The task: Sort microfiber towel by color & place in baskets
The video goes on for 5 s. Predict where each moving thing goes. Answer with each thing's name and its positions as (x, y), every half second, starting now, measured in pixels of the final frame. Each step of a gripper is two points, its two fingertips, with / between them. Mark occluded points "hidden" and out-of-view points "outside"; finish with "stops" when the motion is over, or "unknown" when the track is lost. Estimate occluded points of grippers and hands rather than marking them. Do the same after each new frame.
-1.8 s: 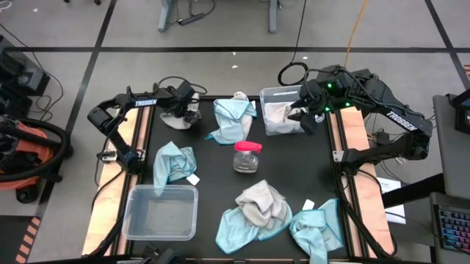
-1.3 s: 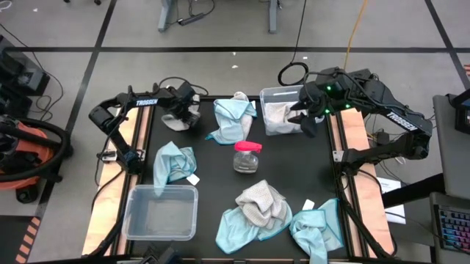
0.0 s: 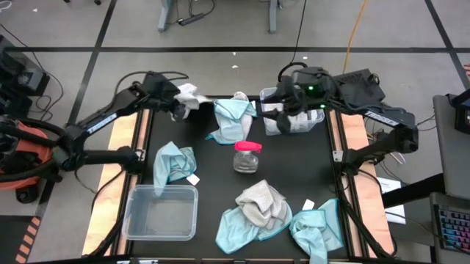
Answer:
white microfiber towel: (187, 100) (191, 113) (200, 113) (203, 118) (207, 122) (208, 123) (217, 117) (229, 104) (244, 91) (262, 81) (274, 85)
robot's left gripper: (184, 105)/(185, 106) (184, 108)/(185, 108) (193, 110)/(193, 111) (197, 116)/(197, 116) (205, 122)/(205, 123) (204, 119)/(204, 121) (203, 114)/(204, 126) stops
robot's right gripper: (259, 114)/(260, 103) (230, 115)/(231, 103) (213, 125)/(216, 108) (209, 121)/(213, 104) (207, 122)/(209, 111) (208, 119)/(209, 118) (217, 110)/(217, 110) (233, 92)/(233, 92) (248, 81)/(248, 81) (268, 71)/(268, 71) (277, 73)/(277, 72)

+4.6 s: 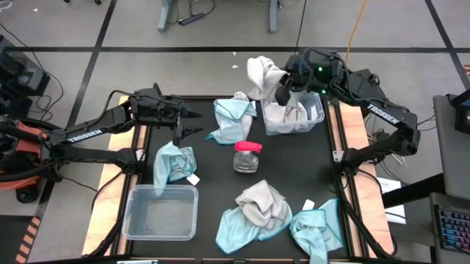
white microfiber towel: (265, 79) (276, 87) (281, 97) (281, 108) (283, 110) (286, 112) stops
robot's right gripper: (270, 72)/(270, 71) (280, 73)/(280, 73) (284, 83)/(284, 83) (287, 97)/(287, 97) (290, 108)/(290, 107) (283, 109)/(289, 105) (284, 101)/(291, 96) (280, 112)/(281, 112) (277, 119)/(277, 119) (277, 114)/(277, 113) (283, 102)/(287, 98)

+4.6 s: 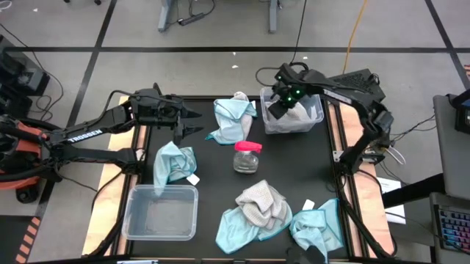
light blue microfiber towel: (231, 120) (231, 120) (231, 120) (231, 120) (231, 120) (231, 120) (231, 117) (230, 115) (222, 117) (209, 125) (194, 136)
robot's left gripper: (202, 116)/(203, 128) (204, 117)/(206, 129) (218, 119)/(221, 131) (222, 116)/(227, 127) (226, 123)/(230, 130) (229, 122)/(229, 122) (227, 116)/(227, 116) (223, 106)/(223, 106) (215, 100)/(215, 100) (200, 107)/(200, 107) (183, 120)/(183, 120)
robot's right gripper: (277, 111)/(278, 110) (284, 100)/(289, 96) (288, 105)/(292, 98) (285, 114)/(288, 105) stops

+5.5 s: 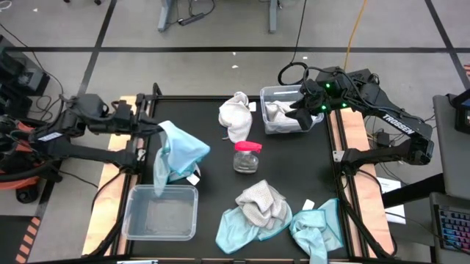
light blue microfiber towel: (182, 147) (181, 149) (178, 154) (177, 157) (166, 159) (154, 158) (147, 165) (139, 176) (137, 181) (137, 186) (145, 194)
robot's left gripper: (170, 128)/(170, 128) (171, 131)/(171, 131) (170, 137)/(170, 137) (169, 138)/(169, 138) (154, 143)/(154, 144) (141, 139)/(141, 139) (139, 144)/(139, 144) (117, 158)/(117, 158) (127, 165)/(127, 165) (123, 168)/(123, 168) (126, 188)/(126, 188)

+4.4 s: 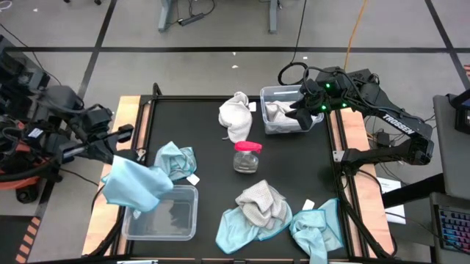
light blue microfiber towel: (135, 185) (143, 193) (151, 201) (160, 208) (169, 213) stops
robot's left gripper: (123, 167)/(123, 167) (125, 183)/(125, 183) (139, 196)/(139, 196) (145, 200)/(145, 201) (155, 194)/(149, 204) (165, 168)/(162, 181) (166, 145)/(168, 158) (167, 141)/(170, 153) (169, 146)/(172, 157) (168, 148)/(172, 158) (169, 148)/(176, 159)

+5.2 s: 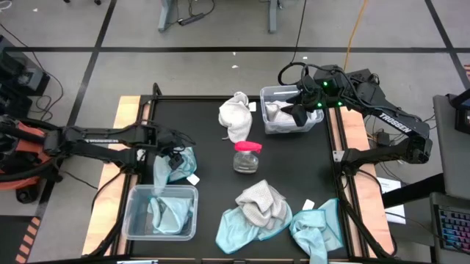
light blue towel with white tag: (173, 164) (176, 167) (178, 169) (178, 169) (181, 166) (183, 156) (178, 154) (169, 169) (164, 186) (163, 197) (162, 208)
robot's left gripper: (172, 148)/(180, 159) (175, 153)/(183, 163) (183, 158)/(186, 164) (184, 160)/(184, 162) (186, 156)/(186, 157) (184, 143)/(184, 145) (178, 137)/(178, 139) (172, 156)/(172, 158) (170, 176)/(169, 178) (171, 192)/(171, 194) (170, 200)/(169, 202)

